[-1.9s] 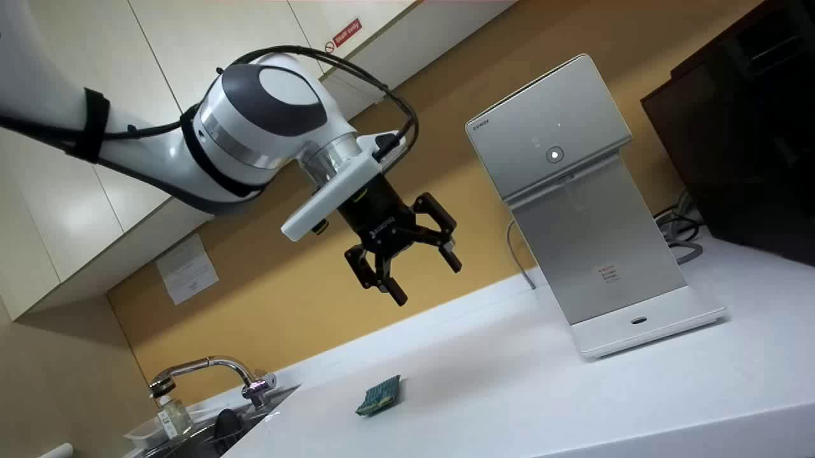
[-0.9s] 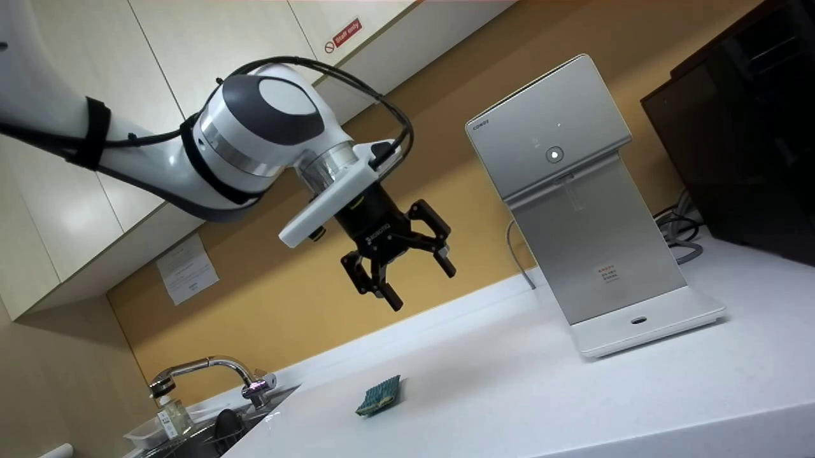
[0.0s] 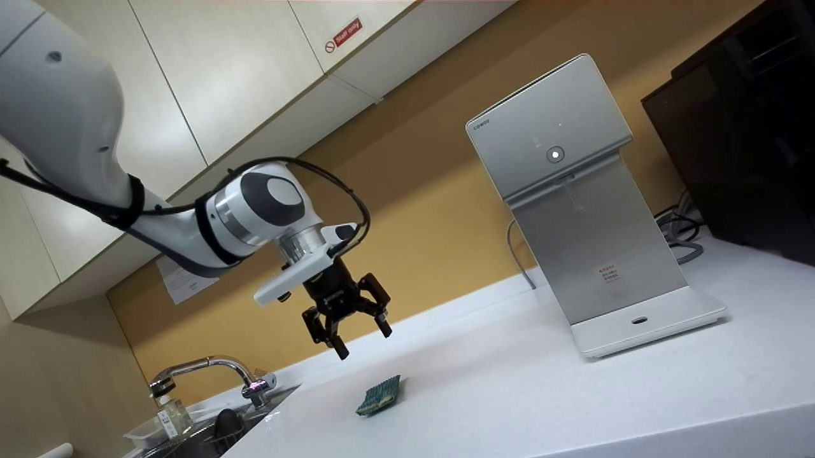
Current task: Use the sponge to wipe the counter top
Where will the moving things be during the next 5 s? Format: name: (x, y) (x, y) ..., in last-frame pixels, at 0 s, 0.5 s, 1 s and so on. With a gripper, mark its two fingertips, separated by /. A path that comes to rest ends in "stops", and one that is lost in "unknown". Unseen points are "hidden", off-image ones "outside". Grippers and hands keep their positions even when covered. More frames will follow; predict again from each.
green and yellow sponge: (379, 396) (379, 396) (379, 396) (379, 396) (379, 396) (389, 391) (432, 375) (405, 397) (378, 418) (353, 442) (342, 457)
gripper: (388, 336)/(348, 357) (384, 346)/(344, 363) (369, 380)/(330, 392) (378, 378)/(342, 392) (393, 384)/(370, 395) (394, 386)/(389, 388) (436, 371)/(435, 371) (460, 368)/(459, 368) (392, 401)/(391, 401) (359, 444)/(358, 445) outside

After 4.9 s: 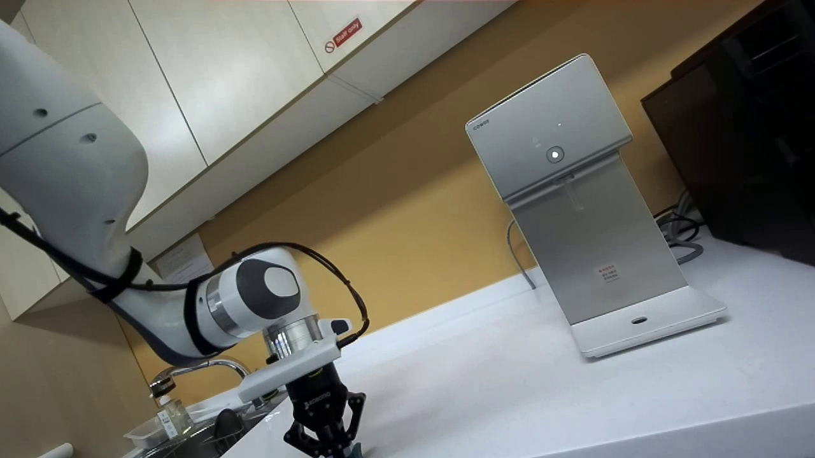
green and yellow sponge: (340, 457) (347, 457) (365, 426) (396, 391) (412, 397) (412, 438) (410, 427) (413, 400) (443, 370) (472, 377) (476, 420)
gripper: outside outside (373, 427)/(372, 428) (405, 388)/(404, 388) (420, 396)/(419, 397) (420, 444)/(419, 445) (420, 451)/(418, 452) (418, 399)/(417, 399) (449, 367)/(448, 368) (483, 370)/(482, 370) (487, 422)/(485, 423)

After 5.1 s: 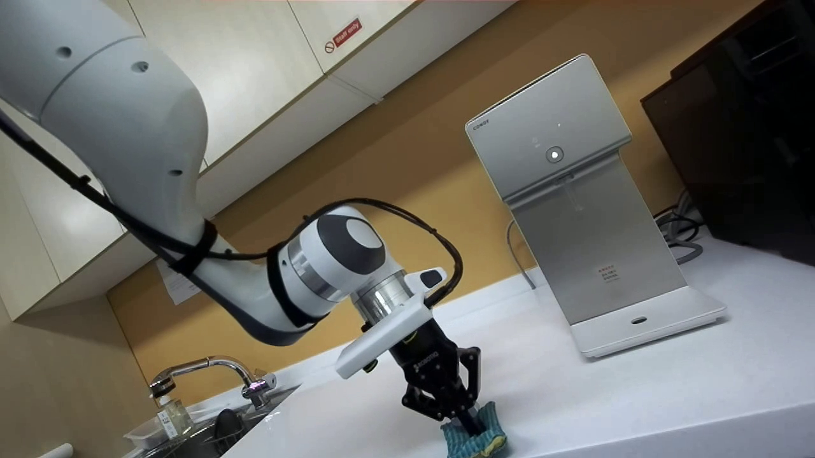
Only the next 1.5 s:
green and yellow sponge: (475, 435) (424, 437) (398, 418) (392, 406)
gripper: (483, 436)/(482, 436) (437, 444)/(436, 445) (399, 420)/(398, 420) (406, 398)/(396, 403)

